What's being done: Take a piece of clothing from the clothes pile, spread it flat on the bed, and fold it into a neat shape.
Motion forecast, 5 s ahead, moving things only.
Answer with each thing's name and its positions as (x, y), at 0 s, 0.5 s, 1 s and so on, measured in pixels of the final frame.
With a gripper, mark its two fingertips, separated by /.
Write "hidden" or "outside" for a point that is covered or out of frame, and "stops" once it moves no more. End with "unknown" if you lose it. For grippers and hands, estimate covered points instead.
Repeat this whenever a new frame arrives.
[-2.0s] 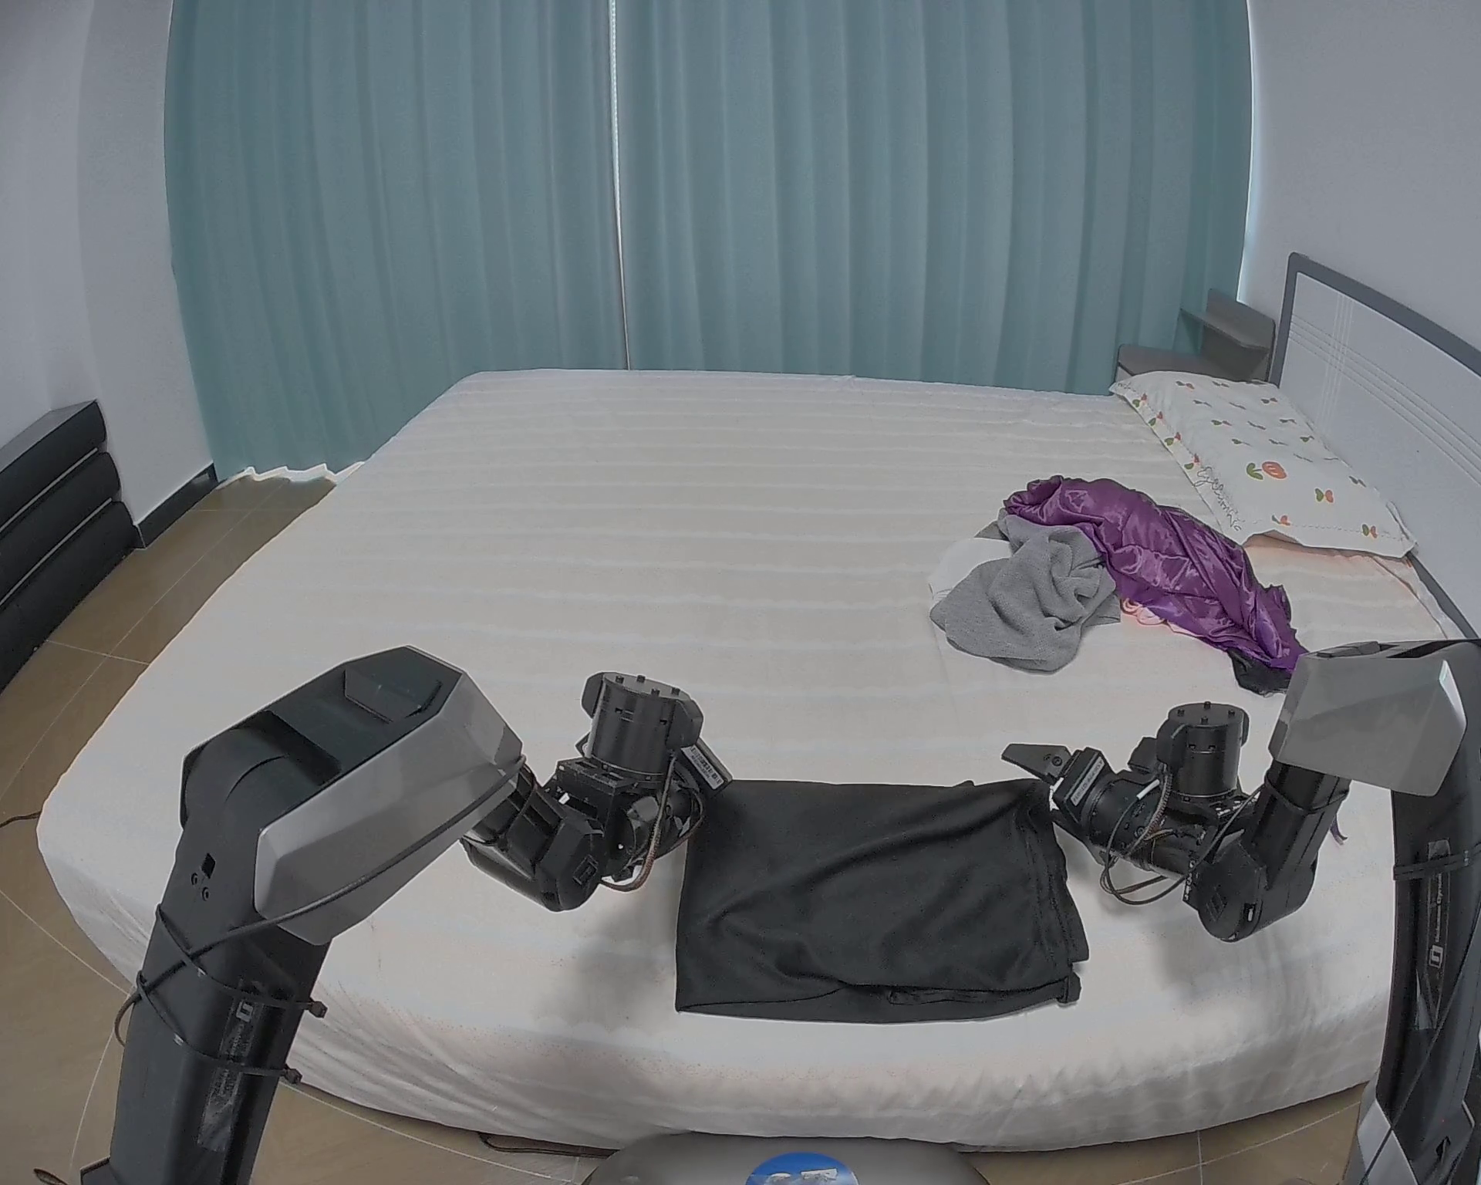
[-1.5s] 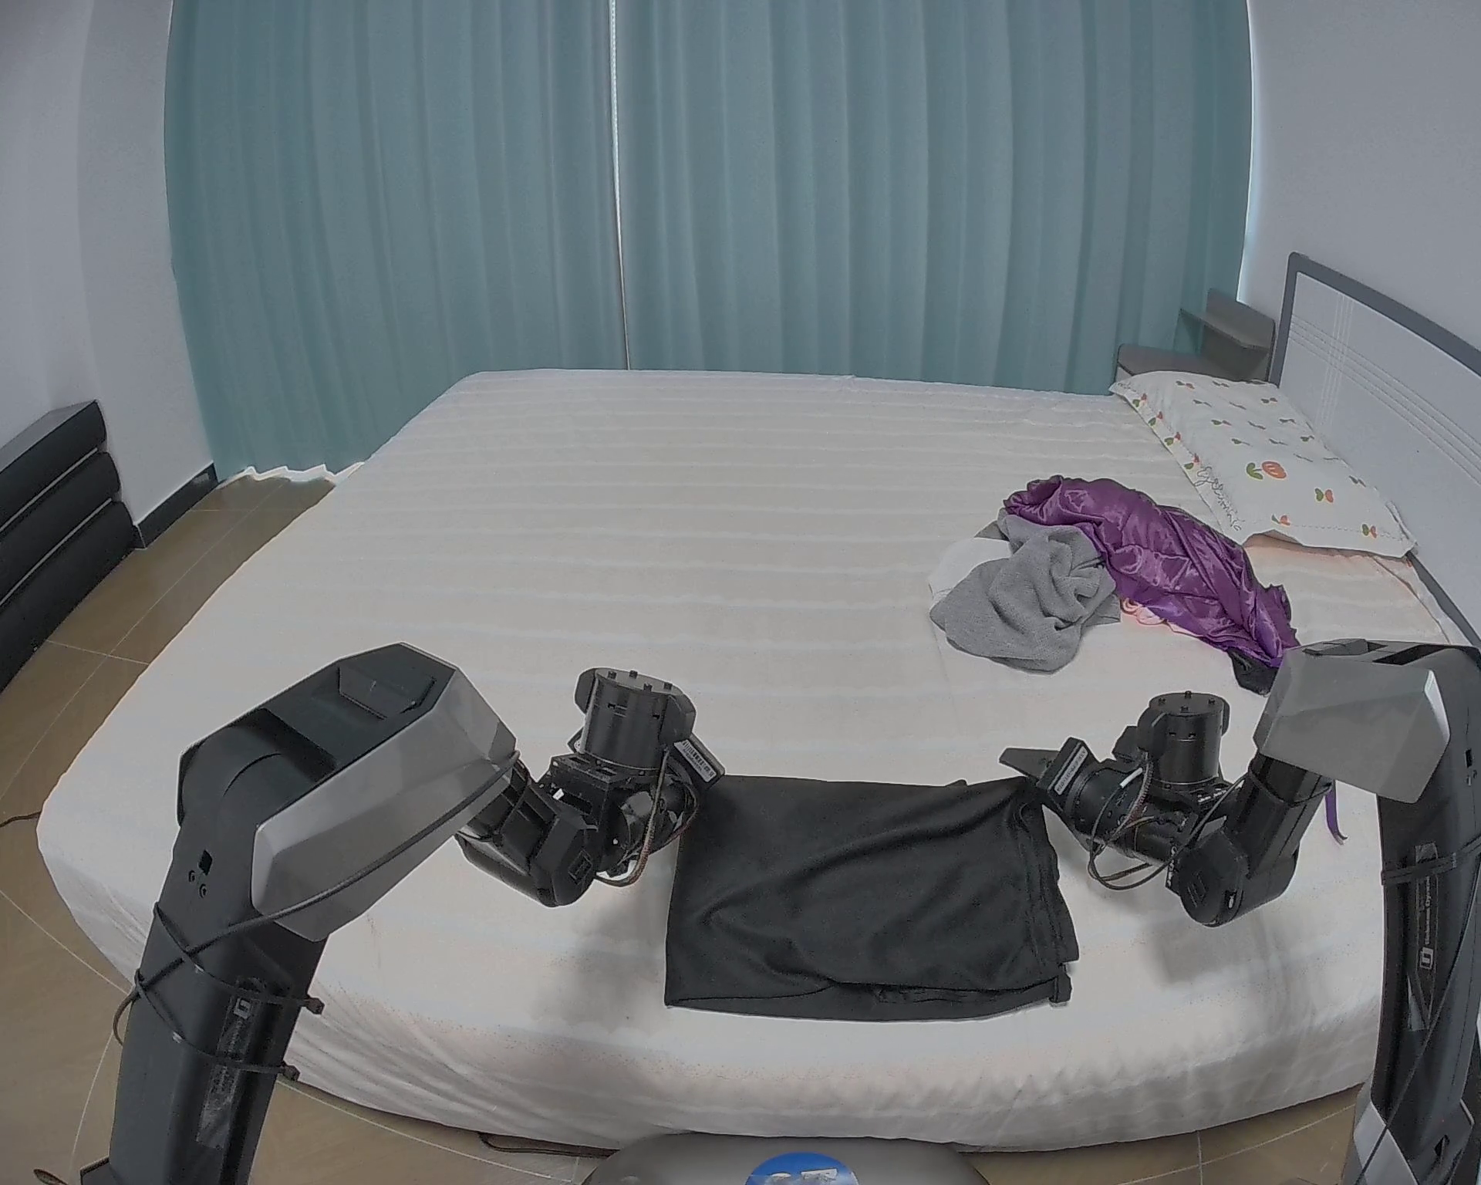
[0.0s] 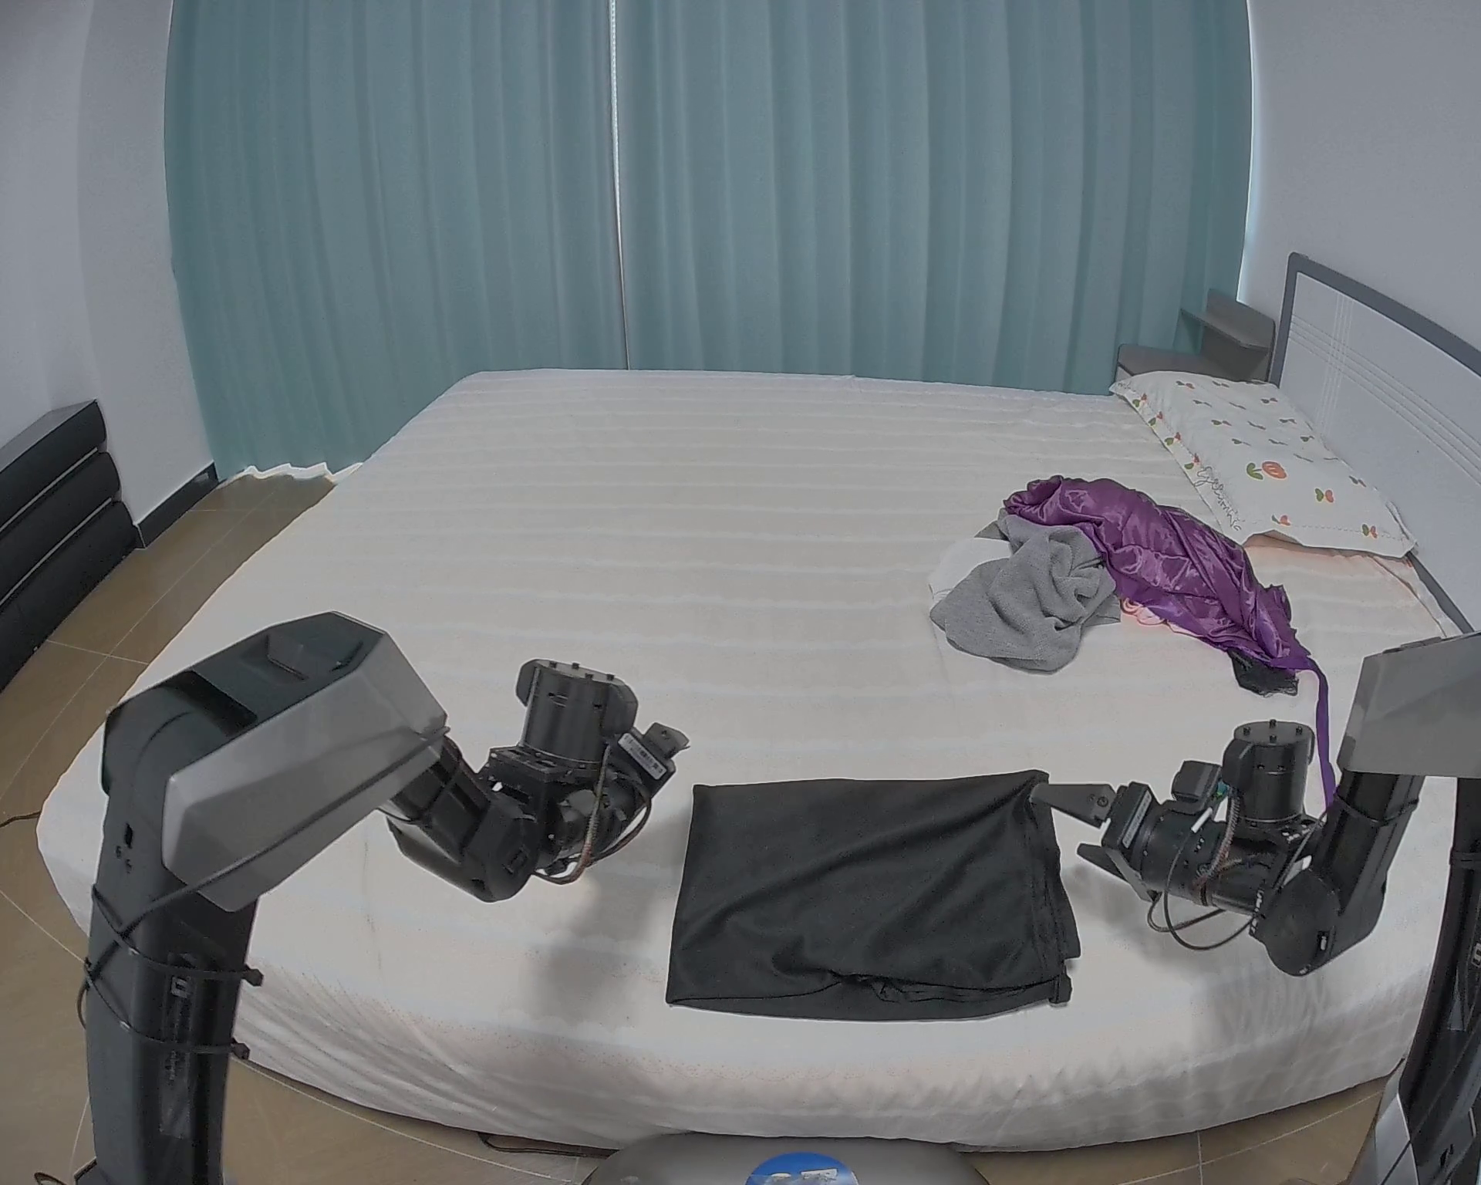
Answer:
robot's left gripper: (613, 815)/(678, 739) (569, 818)/(616, 725) (564, 831)/(610, 739) stops
robot's right gripper: (1038, 792)/(1082, 847) (1011, 884)/(1063, 915) (992, 921)/(1050, 943) (1040, 949)/(1043, 950) (1059, 962)/(1063, 962) (1075, 967)/(1078, 967) (1051, 955)/(1111, 949) (1036, 790)/(1093, 822) (1024, 763)/(1043, 779) (1042, 760)/(1045, 763) (1030, 749)/(1064, 785)

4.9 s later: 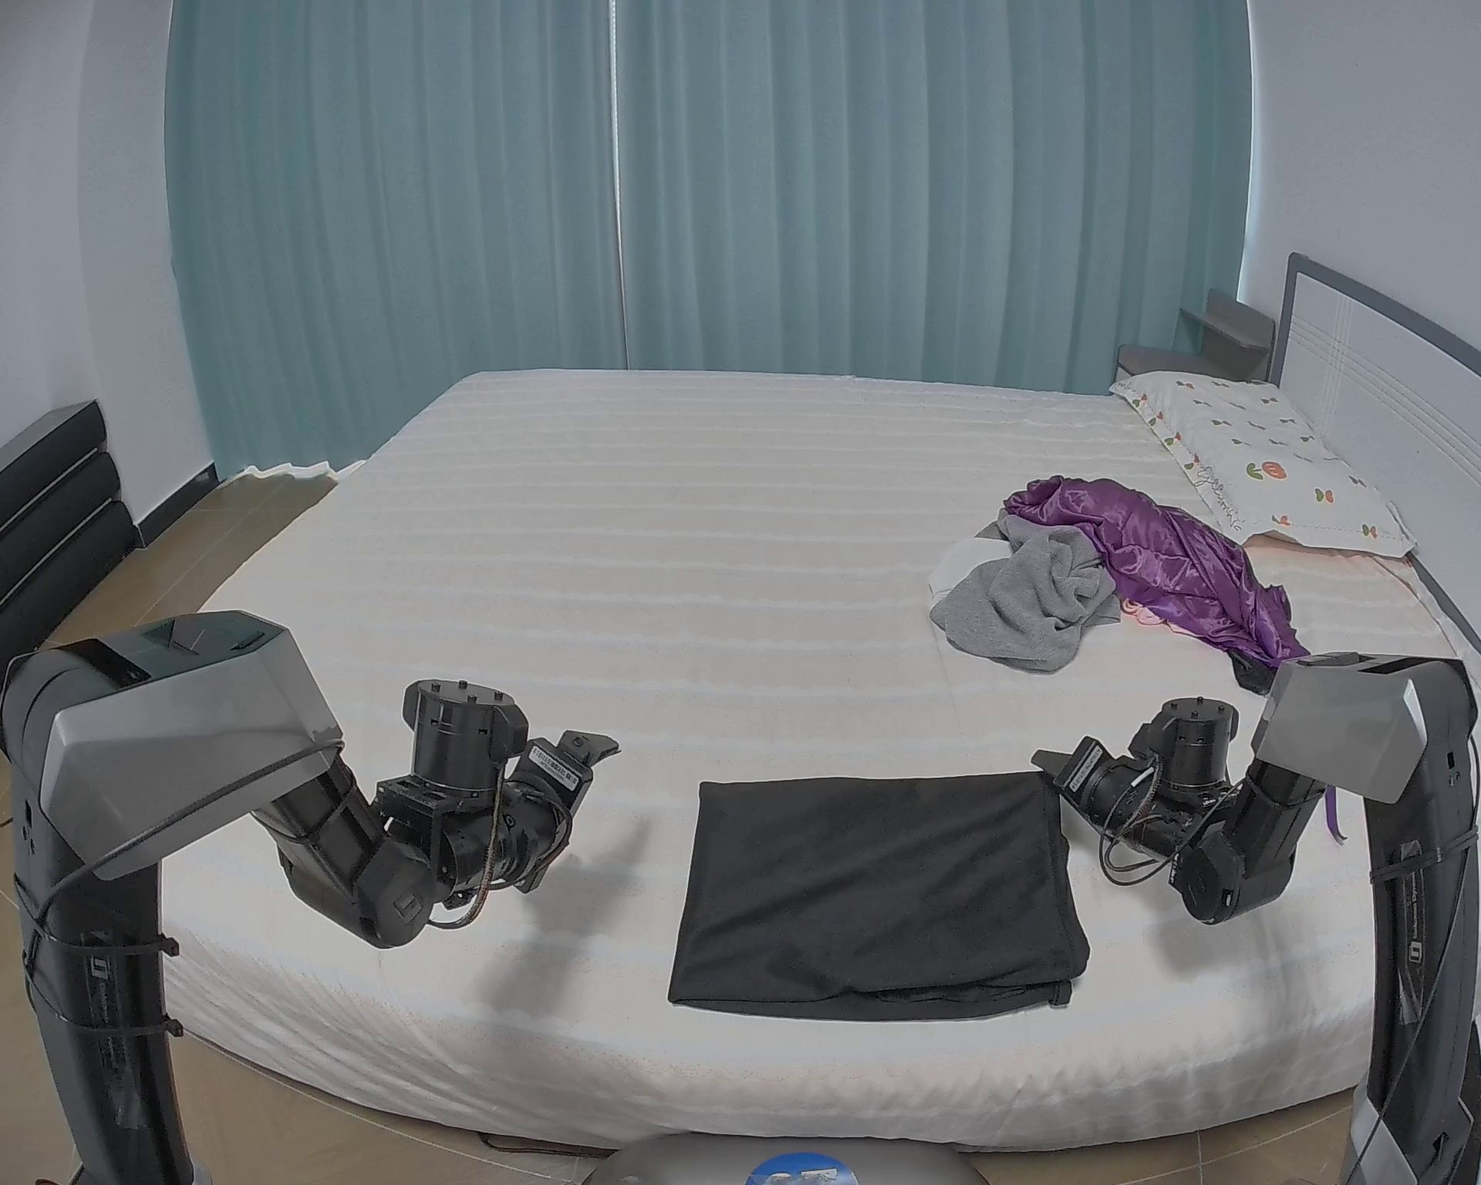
folded black garment: (879, 898) (854, 901) (828, 903) (812, 910) stops
robot's left gripper: (563, 836)/(611, 745) (564, 836)/(612, 746) (573, 827)/(633, 746) (615, 797)/(688, 732) (642, 782)/(657, 771) (641, 775)/(645, 771) (627, 788)/(659, 762) (602, 829)/(670, 760) (605, 872)/(687, 818) (627, 876)/(717, 831) (619, 884)/(709, 841)
robot's right gripper: (1040, 758)/(1054, 773) (1050, 724)/(1088, 789) (1068, 735)/(1102, 806) (1032, 758)/(1070, 826) (976, 767)/(1024, 828) (985, 787)/(988, 790) (989, 784)/(992, 787) (995, 755)/(1035, 819) (1027, 752)/(1058, 824) stops

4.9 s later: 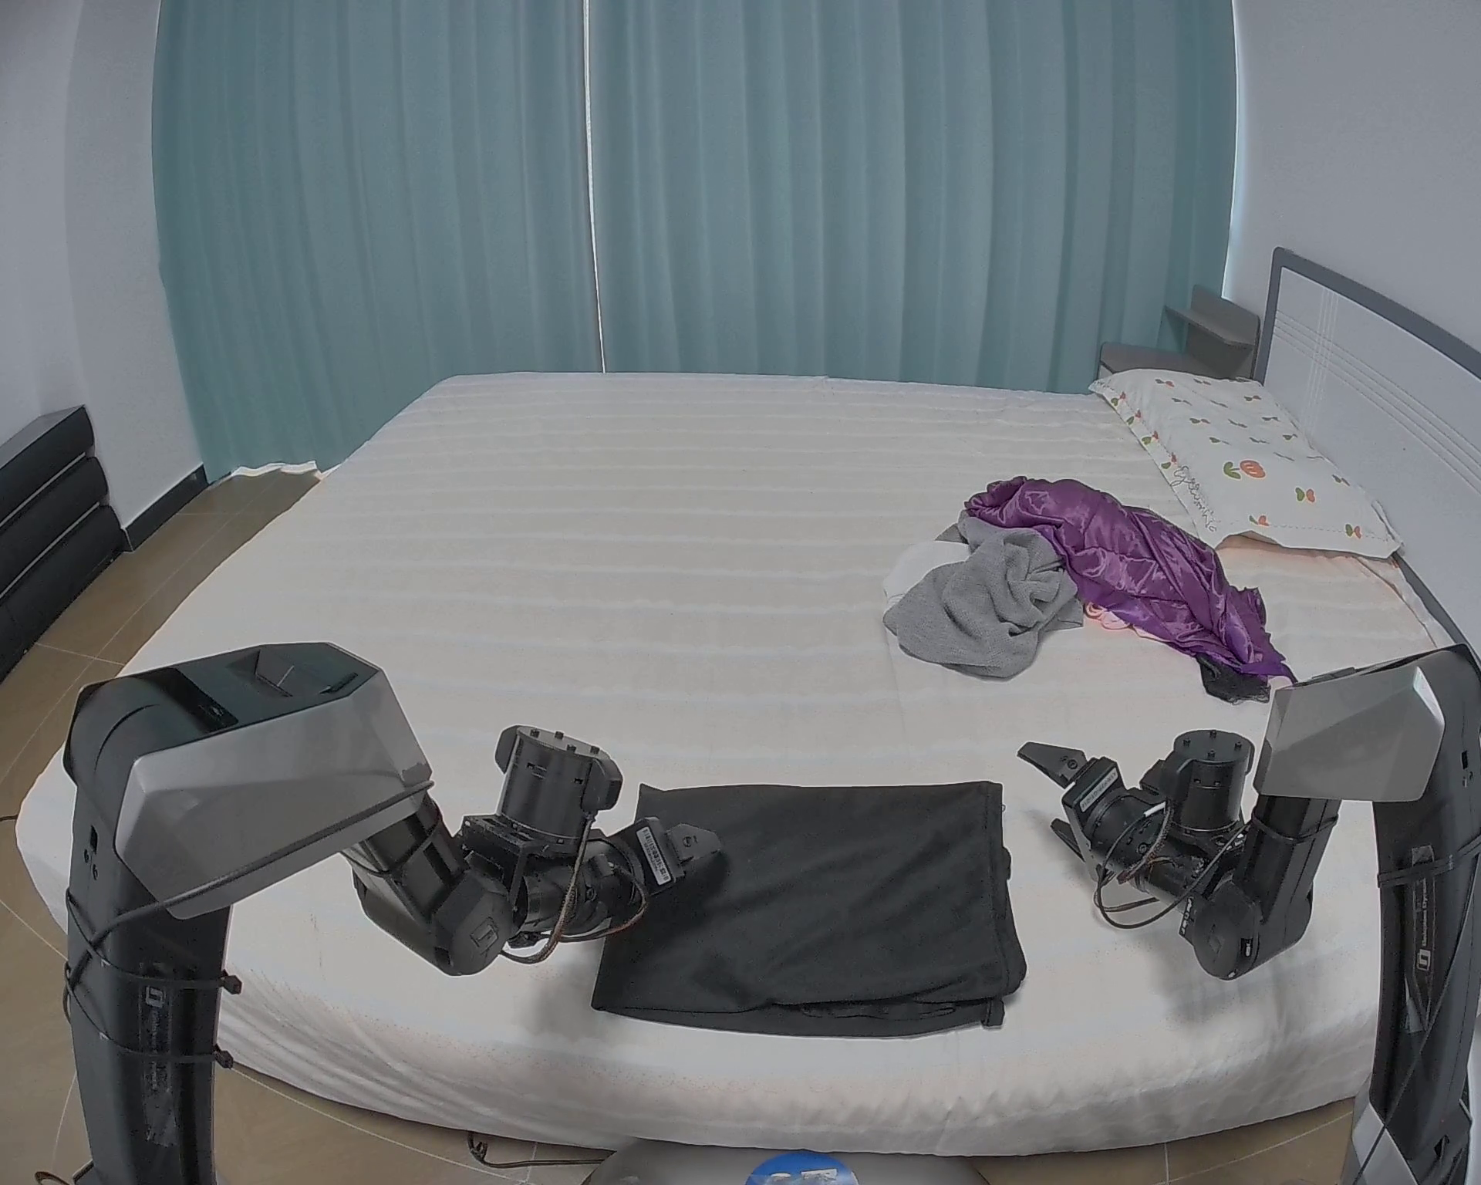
folded black garment: (812, 910) (812, 910) (811, 910) (809, 908) (802, 904) (779, 899) (765, 894) stops
robot's left gripper: (621, 884)/(710, 840) (658, 869)/(663, 866) (655, 872)/(661, 869) (645, 865)/(651, 862) (622, 859)/(627, 855) (595, 858)/(601, 853) (579, 862)/(584, 858) (581, 858)/(586, 854) (544, 865)/(609, 792) (515, 844)/(568, 757) (406, 709)/(432, 603)
robot's right gripper: (1026, 752)/(1057, 824) (1026, 753)/(1057, 825) (1026, 758)/(1057, 829) (1026, 757)/(1057, 828) (1026, 759)/(1057, 830) (1026, 760)/(1058, 830) (1026, 760)/(1058, 830) (1024, 763)/(1056, 833) (1023, 765)/(1055, 835) (1032, 755)/(1062, 827) (1134, 637)/(1167, 712)

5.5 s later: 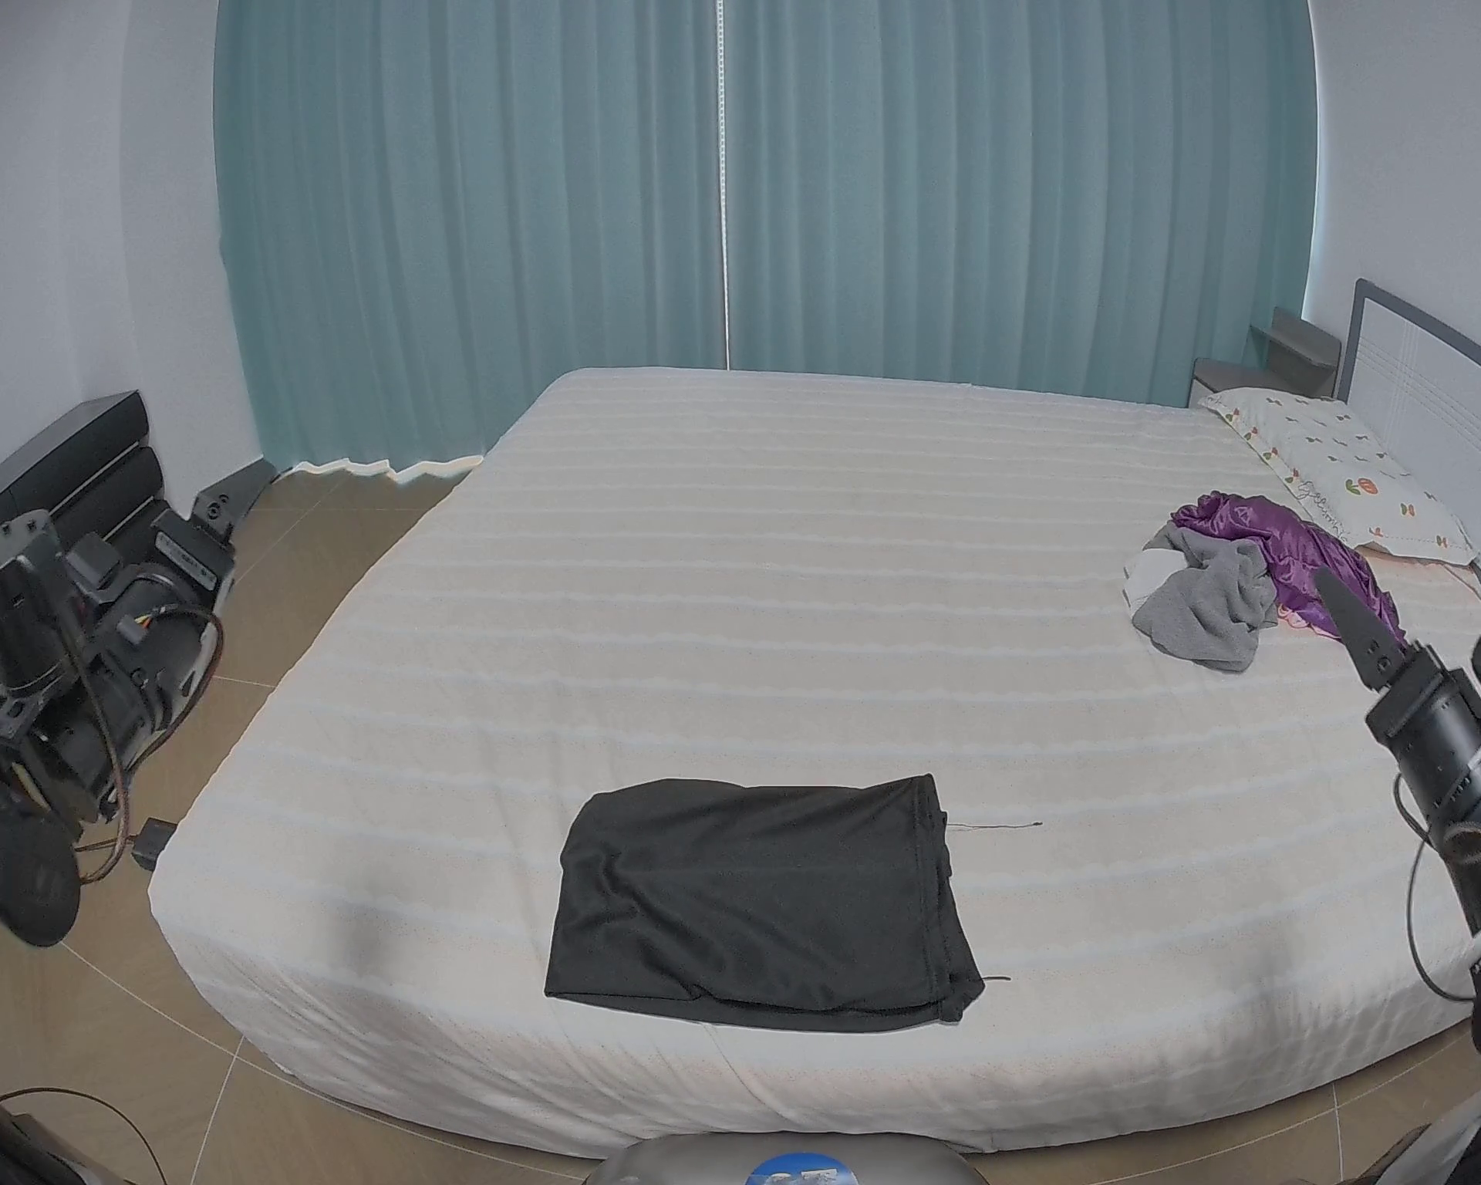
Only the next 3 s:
robot's left gripper: (225, 578)/(266, 470) (78, 603)/(128, 512) outside outside/(20, 911) (63, 969)/(168, 1038) (74, 977)/(173, 1044) (79, 989)/(187, 1054)
robot's right gripper: (1322, 578)/(1368, 627) (1372, 846)/(1437, 820) (1444, 933)/outside (1426, 960)/outside (1403, 983)/(1479, 938) stops

